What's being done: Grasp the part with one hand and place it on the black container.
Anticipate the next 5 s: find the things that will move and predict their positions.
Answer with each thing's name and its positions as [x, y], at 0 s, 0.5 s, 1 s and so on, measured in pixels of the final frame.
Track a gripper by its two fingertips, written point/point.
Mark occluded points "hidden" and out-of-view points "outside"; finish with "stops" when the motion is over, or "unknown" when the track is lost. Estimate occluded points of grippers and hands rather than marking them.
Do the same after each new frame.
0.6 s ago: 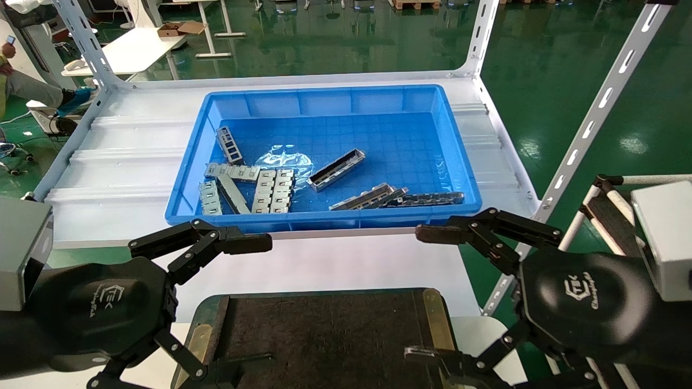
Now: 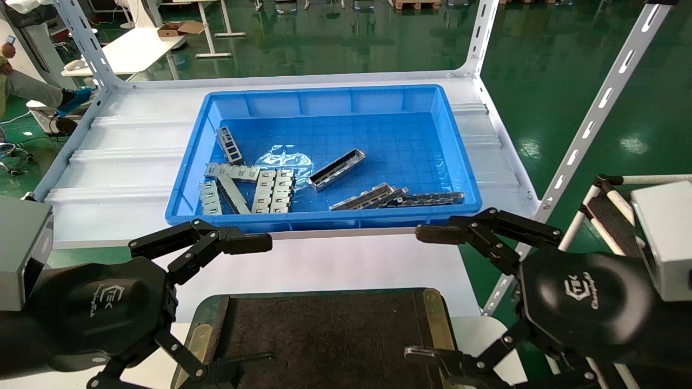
silver metal channel part: [336, 170] [336, 170] [336, 170] [336, 170] [336, 170] [336, 170] [336, 170] [336, 169] [336, 164] [344, 143] [375, 122]
robot's left gripper: [264, 345]/[262, 251] [275, 318]/[268, 234] [306, 230]/[287, 175] [336, 175]/[311, 136] [346, 162]/[319, 132] [344, 174]/[317, 148] [341, 182]/[314, 158] [337, 182]/[316, 165] [333, 175]/[323, 167] [335, 149]/[328, 143] [362, 134]/[355, 127]
robot's right gripper: [451, 343]/[452, 249] [451, 343]/[452, 249] [451, 343]/[452, 249] [451, 343]/[452, 249] [451, 343]/[452, 249] [451, 343]/[452, 249] [449, 340]/[450, 250] [441, 326]/[443, 259] [433, 305]/[435, 275] [432, 293]/[432, 286] [432, 292]/[432, 287]

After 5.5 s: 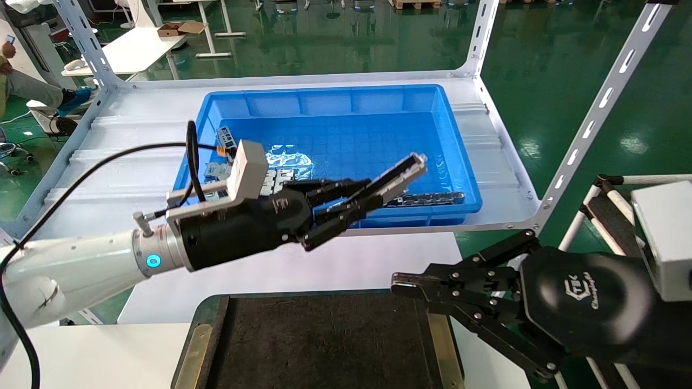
silver metal channel part: [387, 184] [371, 297] [358, 336] [348, 324] [343, 319] [346, 321] stops
robot's left gripper: [370, 200]/[364, 191] [366, 324]/[361, 315] [349, 338]/[342, 333] [339, 324]/[330, 323] [345, 322]/[337, 322] [346, 326]/[338, 326] [343, 331]/[334, 331] [348, 329]/[334, 329] [356, 312]/[331, 312] [352, 310]/[319, 302] [326, 322]/[294, 306]
robot's right gripper: [432, 292]/[432, 287] [432, 292]/[432, 287] [432, 292]/[432, 287] [432, 292]/[432, 287] [432, 292]/[432, 287] [432, 292]/[432, 287] [432, 292]/[432, 287] [433, 300]/[434, 279] [438, 321]/[440, 263] [448, 338]/[449, 252] [451, 343]/[452, 249]

